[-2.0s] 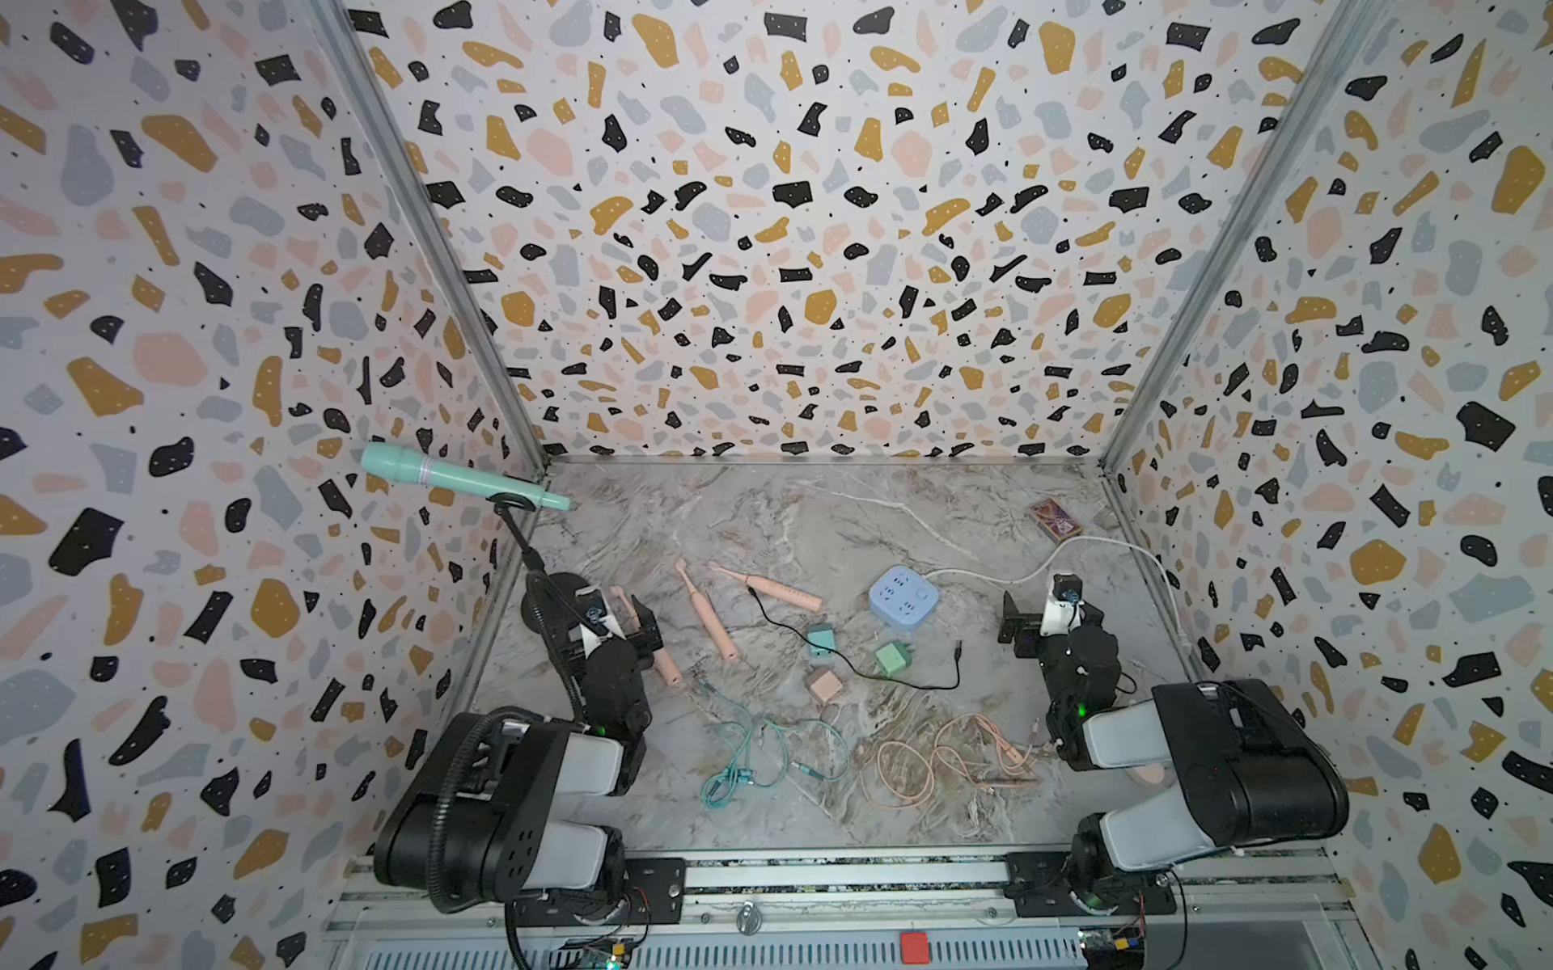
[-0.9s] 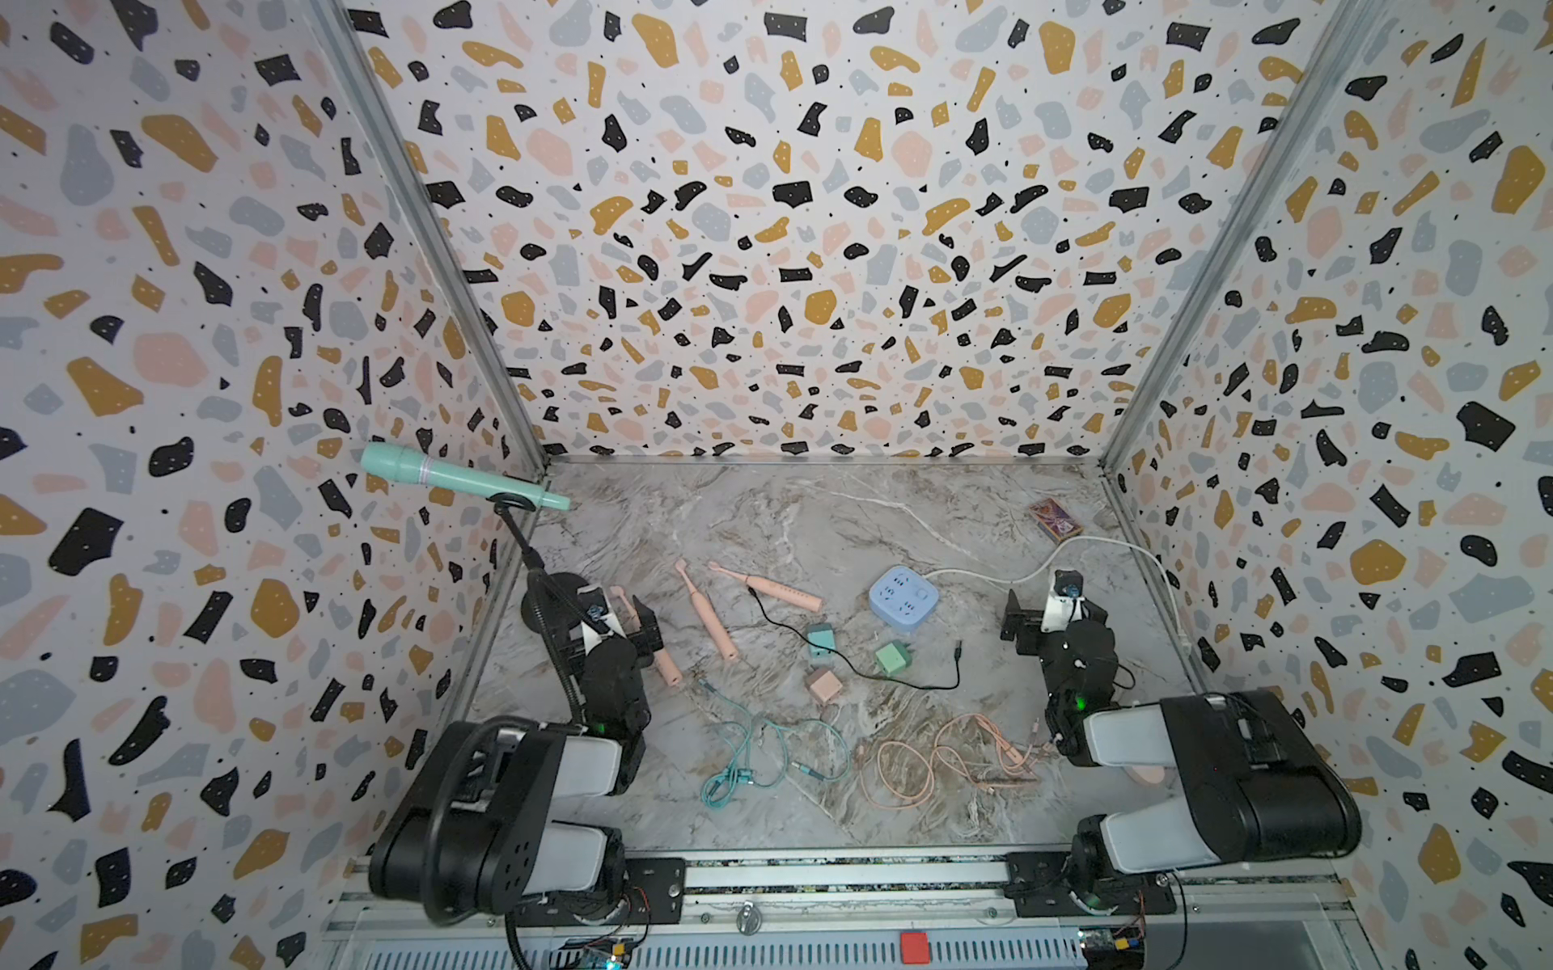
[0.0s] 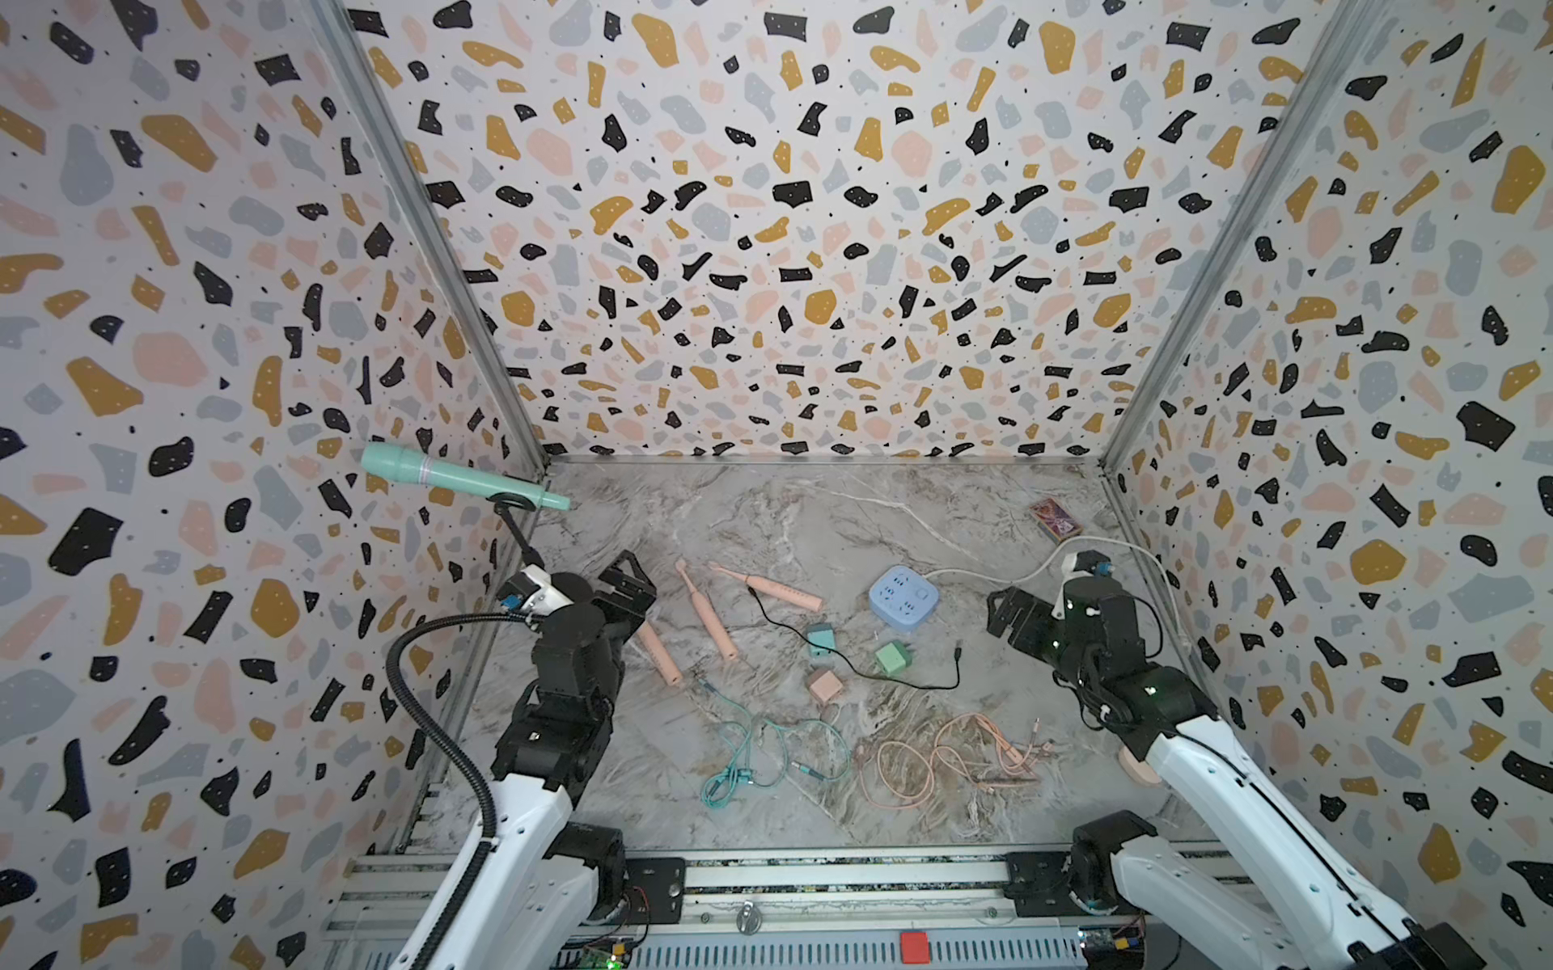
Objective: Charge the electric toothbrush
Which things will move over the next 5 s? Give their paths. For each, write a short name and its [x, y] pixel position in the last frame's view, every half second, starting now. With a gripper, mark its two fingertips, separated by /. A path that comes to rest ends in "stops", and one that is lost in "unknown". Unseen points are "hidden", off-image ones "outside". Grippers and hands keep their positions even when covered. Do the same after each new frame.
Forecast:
black charging cable: [857, 669] [857, 669] [857, 669] [857, 669] [857, 669] [850, 678] [840, 693] [830, 708] stops
robot's left gripper: [589, 603]/[628, 556] [627, 628]/[673, 582] [641, 632]/[687, 587] [644, 634]/[690, 589] [646, 632]/[692, 586] [697, 624]/[739, 579] [792, 624]/[826, 586] [821, 649]/[851, 625] [830, 648]/[848, 636] [836, 640]/[843, 636] [827, 646]/[829, 644]
robot's right gripper: [992, 595]/[1047, 621] [975, 674]/[1020, 691] [957, 671]/[975, 676] [956, 659]/[967, 662] [960, 649]/[963, 650] [902, 638]/[905, 637] [850, 660]/[853, 657] [844, 661]/[846, 658] [843, 665]/[846, 662] [842, 669]/[844, 666] [857, 706]/[878, 670]

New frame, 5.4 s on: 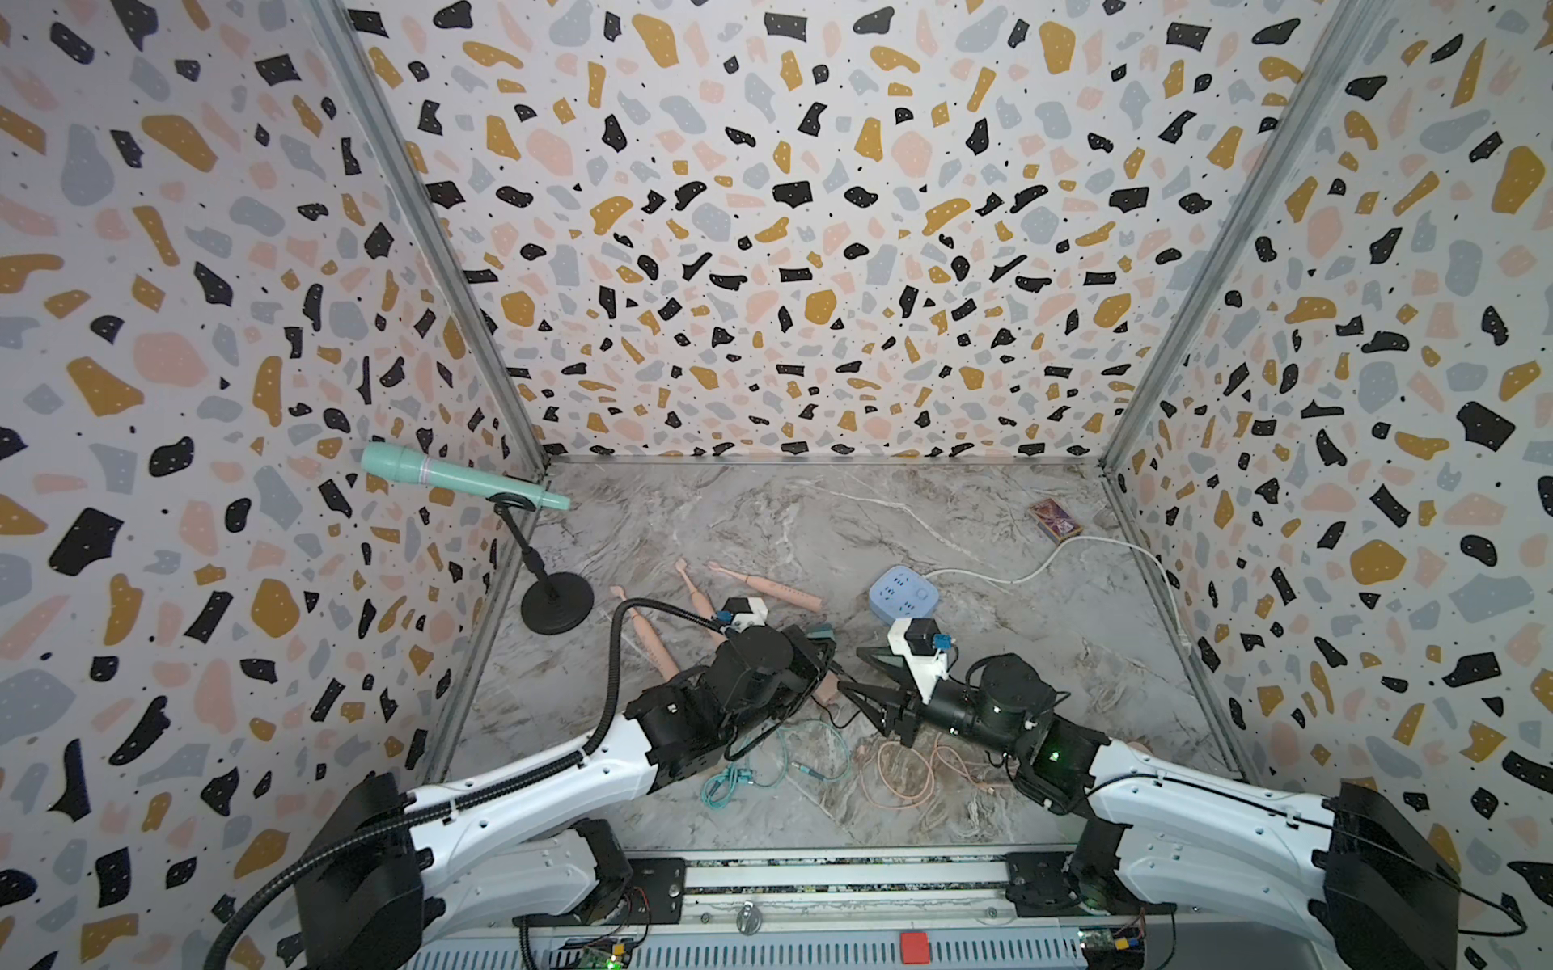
black charging cable: [832, 713] [830, 698] [835, 691] [835, 691] [835, 691] [833, 687] [829, 681] [850, 685] [886, 696] [898, 695] [900, 694]
robot's left gripper: [831, 647]/[833, 645] [830, 633]/[831, 630] [831, 627]/[832, 625] [830, 625]/[832, 623] [832, 625]/[833, 623] [833, 620]/[834, 618] [762, 615]/[786, 576] [747, 634]/[789, 592] [789, 655]/[841, 619] [799, 639]/[855, 617] [799, 635]/[842, 624]
robot's right gripper: [840, 683]/[858, 654] [843, 684]/[843, 672] [846, 674]/[842, 672] [847, 663]/[843, 660] [837, 653]/[834, 651] [834, 647]/[833, 647] [852, 661]/[852, 659] [871, 684]/[873, 682] [928, 675]/[930, 674] [956, 664]/[959, 662] [954, 670]/[957, 668]

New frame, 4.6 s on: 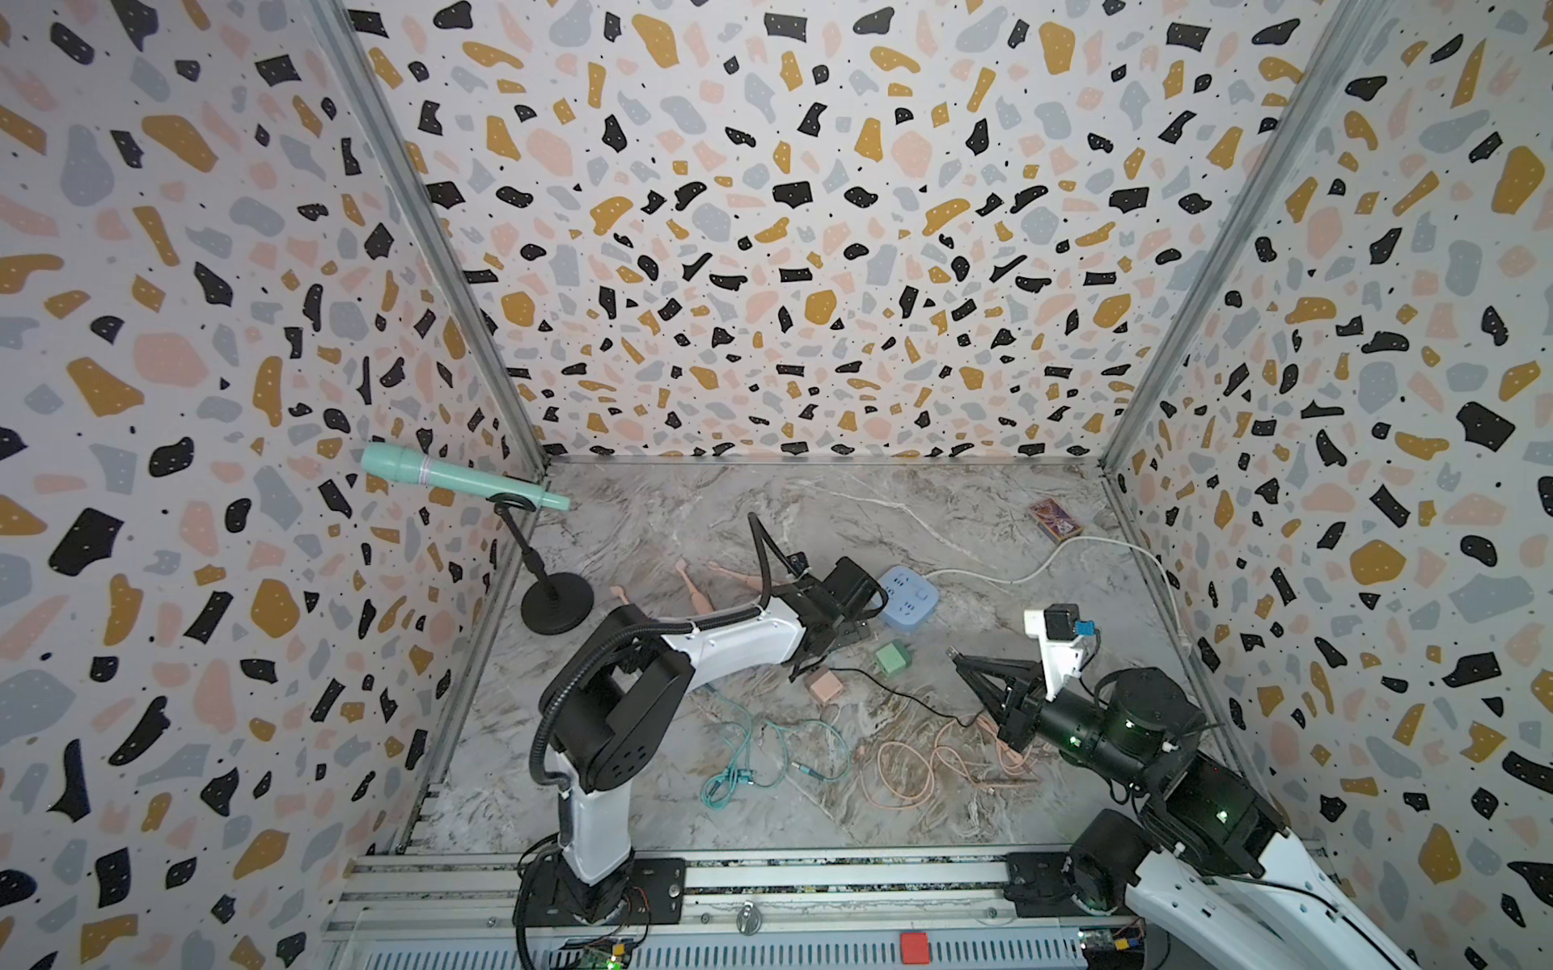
black charging cable: [900, 694] [900, 694] [900, 694] [900, 694] [900, 694] [900, 694] [898, 696] [893, 703] [877, 698] stops
teal charger plug: hidden hidden [820, 645] [820, 645] [820, 645] [820, 645] [820, 592] [823, 594] [828, 601] stops
robot's left gripper: [797, 640]/[853, 621] [799, 633]/[841, 623] [798, 632]/[838, 625] [797, 633]/[830, 630] [802, 635]/[832, 633] [807, 638]/[832, 637] [808, 582]/[832, 572] [811, 584]/[817, 569] [821, 589]/[818, 578] stops
robot's right gripper: [956, 666]/[959, 664] [954, 671]/[957, 669] [955, 672]/[958, 670] [956, 676]/[959, 674] [954, 675]/[957, 673] [952, 675]/[955, 673] [937, 670]/[939, 668] [890, 633]/[889, 633] [869, 634]/[867, 633] [860, 627]/[860, 628] [852, 633]/[852, 634]

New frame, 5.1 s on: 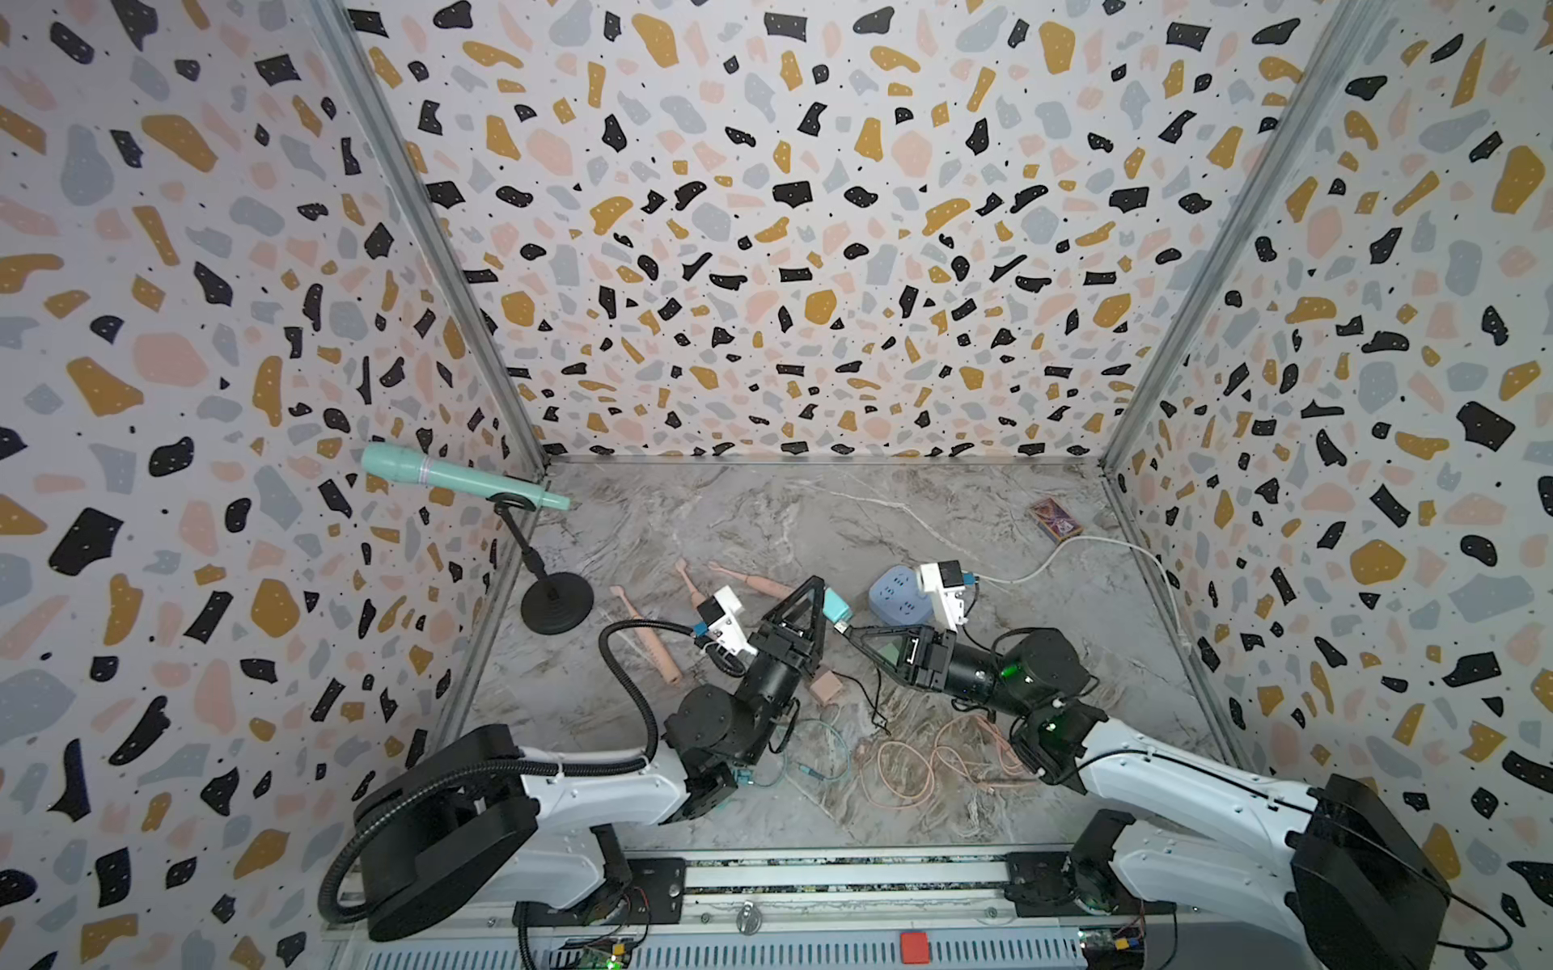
black charging cable: [866, 691] [866, 691] [866, 691] [866, 691] [866, 691] [859, 696] [842, 710] [825, 723] [820, 740] [816, 755] [820, 760]
teal charger plug: [835, 609] [833, 607] [829, 603] [828, 601] [830, 599] [830, 603] [831, 621] [832, 638] stops
robot's left gripper: [826, 594]/[822, 584] [822, 593]/[819, 583] [819, 592]/[815, 582] [818, 592]/[814, 583] [819, 591]/[816, 582] [820, 588]/[821, 579] [827, 611]/[827, 600] [829, 629]/[828, 609] [817, 637]/[820, 617] stops
robot's right gripper: [852, 633]/[851, 633] [852, 627]/[852, 628] [851, 623]/[850, 623] [850, 621]/[850, 622] [850, 616]/[850, 616] [848, 609]/[848, 610] [876, 618]/[888, 613] [832, 665]/[858, 632] [841, 662]/[870, 632] [818, 686]/[848, 657] [819, 681]/[850, 658]

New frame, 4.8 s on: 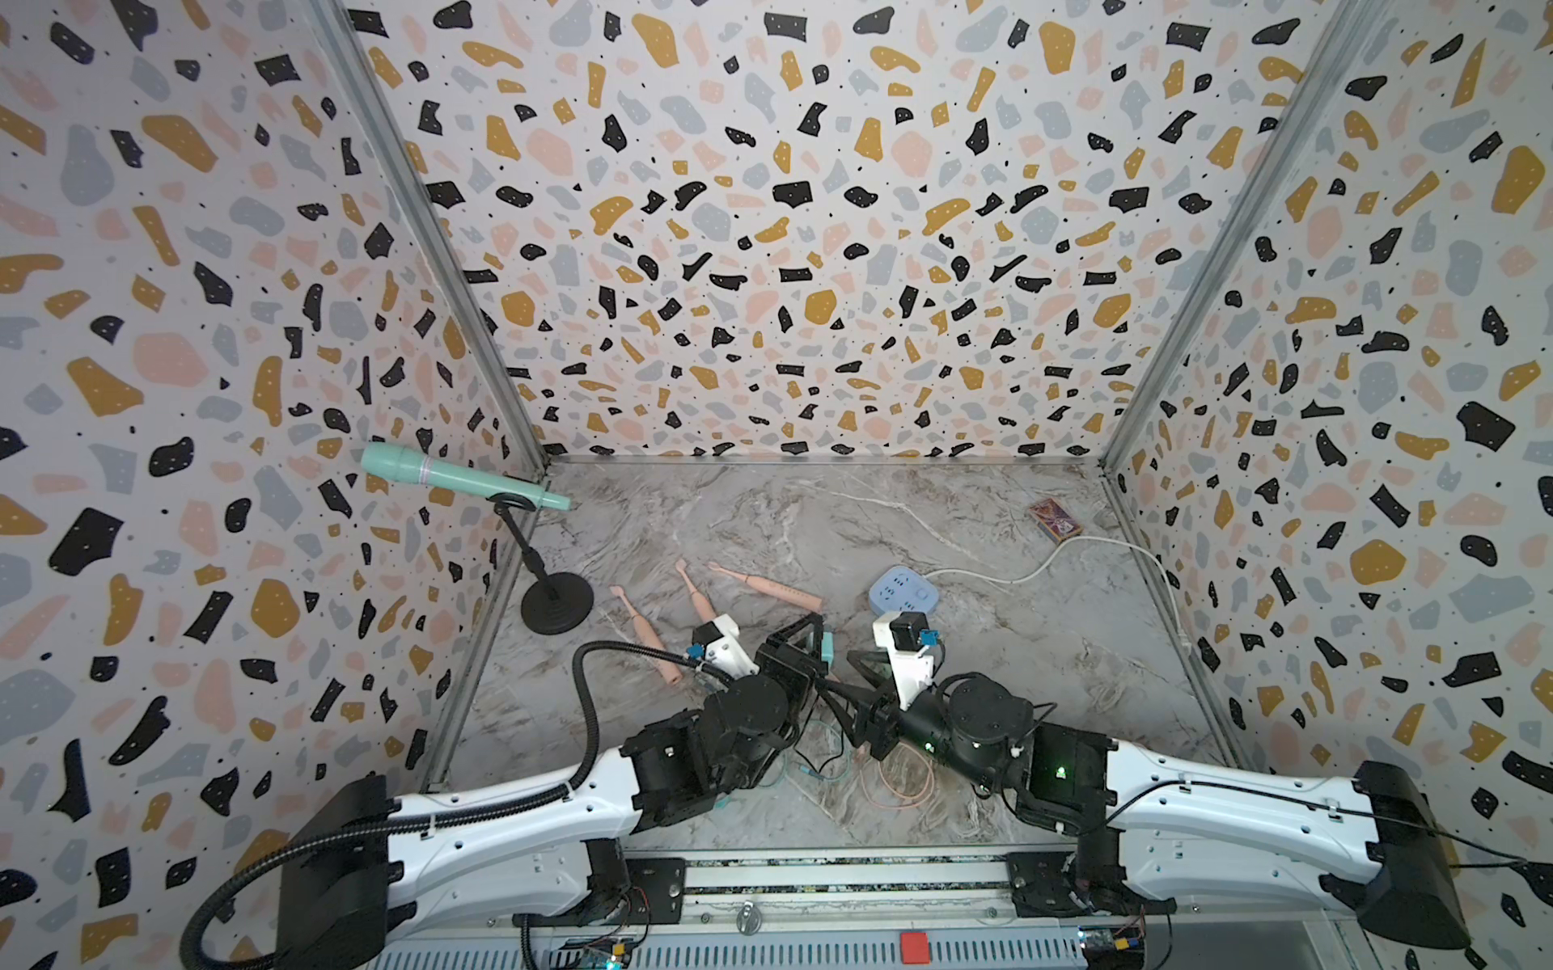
black charging cable: [818, 759] [823, 761] [828, 758] [835, 749] [843, 736] [849, 722] [849, 708] [856, 705] [888, 690] [910, 680] [916, 678]
teal charger plug: [825, 645] [825, 650] [829, 646] [832, 644] [836, 643] [840, 642] [840, 640] [850, 632] [887, 592] [910, 567] hidden
robot's left gripper: [813, 641]/[820, 621] [811, 643]/[818, 623] [813, 638]/[820, 618] [814, 635]/[821, 615] [816, 632]/[822, 612] [825, 637]/[832, 617] [824, 636]/[830, 616] [825, 637]/[831, 617] [776, 639]/[797, 592] [649, 613]/[713, 577] [594, 637]/[664, 604]
robot's right gripper: [818, 681]/[847, 656] [826, 675]/[858, 654] [829, 676]/[858, 652] [818, 690]/[847, 665] [835, 665]/[865, 644] [826, 656]/[854, 637] [826, 649]/[841, 639] [829, 652]/[844, 641] [862, 628]/[878, 621] [884, 584]/[899, 578] [899, 566]/[912, 558]

